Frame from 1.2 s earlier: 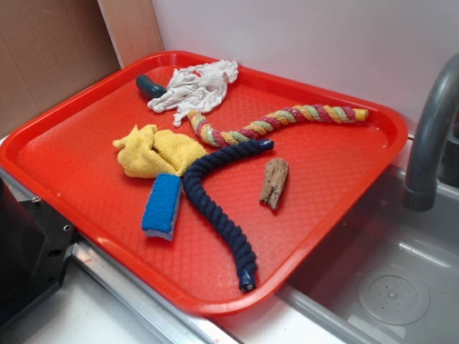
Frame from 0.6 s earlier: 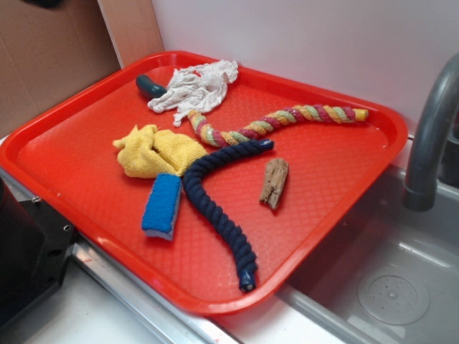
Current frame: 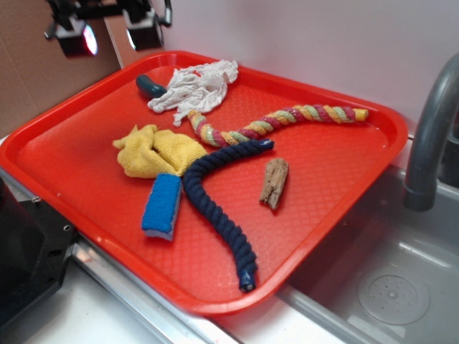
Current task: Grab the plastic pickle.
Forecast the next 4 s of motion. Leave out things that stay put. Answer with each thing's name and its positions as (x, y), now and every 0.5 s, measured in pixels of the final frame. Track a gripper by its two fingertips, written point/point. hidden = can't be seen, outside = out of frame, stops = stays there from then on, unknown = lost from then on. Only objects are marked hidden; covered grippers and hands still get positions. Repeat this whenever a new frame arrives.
dark green plastic pickle: (151, 87) (148, 85) (146, 81) (145, 78) (144, 79) (145, 78) (152, 72) (131, 67) (119, 63)
robot's right gripper: (88, 55)/(142, 49) (111, 113)/(156, 98) (101, 78)/(149, 62) (107, 62)/(154, 46) (110, 58)/(156, 42) (128, 68)/(169, 53) (128, 93)/(161, 85) (126, 99)/(153, 93) (100, 40)/(134, 31)

